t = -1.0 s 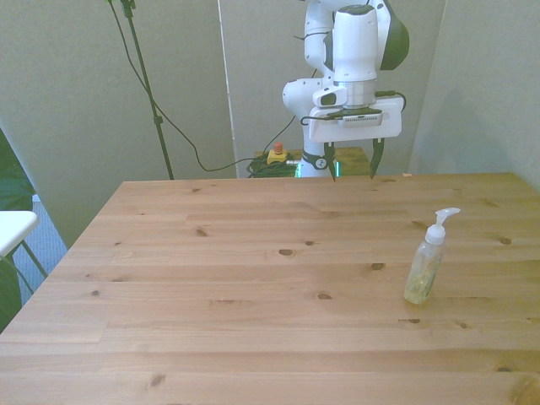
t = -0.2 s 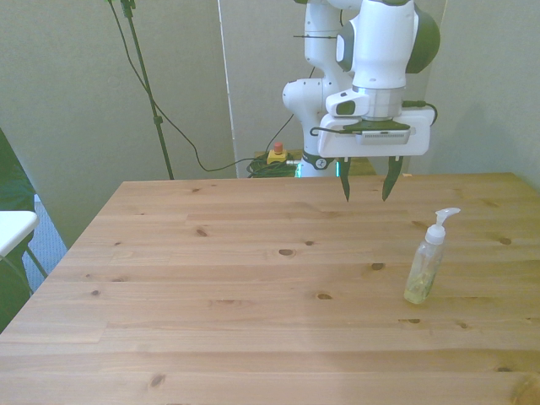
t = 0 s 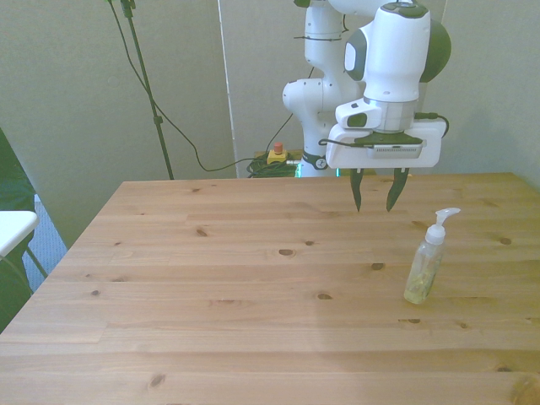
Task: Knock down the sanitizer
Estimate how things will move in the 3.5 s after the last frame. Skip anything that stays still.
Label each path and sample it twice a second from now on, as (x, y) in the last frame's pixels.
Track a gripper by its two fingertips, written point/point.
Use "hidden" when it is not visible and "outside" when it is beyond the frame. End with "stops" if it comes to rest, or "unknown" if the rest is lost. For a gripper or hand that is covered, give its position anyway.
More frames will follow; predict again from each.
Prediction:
clear sanitizer pump bottle: (427, 262) (427, 262) (427, 262) (436, 274) (459, 305) (482, 335) stops
robot gripper: (359, 212)/(388, 212) (372, 229)/(385, 229) (382, 241)/(385, 241) (393, 255)/(396, 256) (410, 272)/(412, 273) (426, 289)/(429, 289) (422, 269)/(426, 270) (407, 244)/(421, 245)

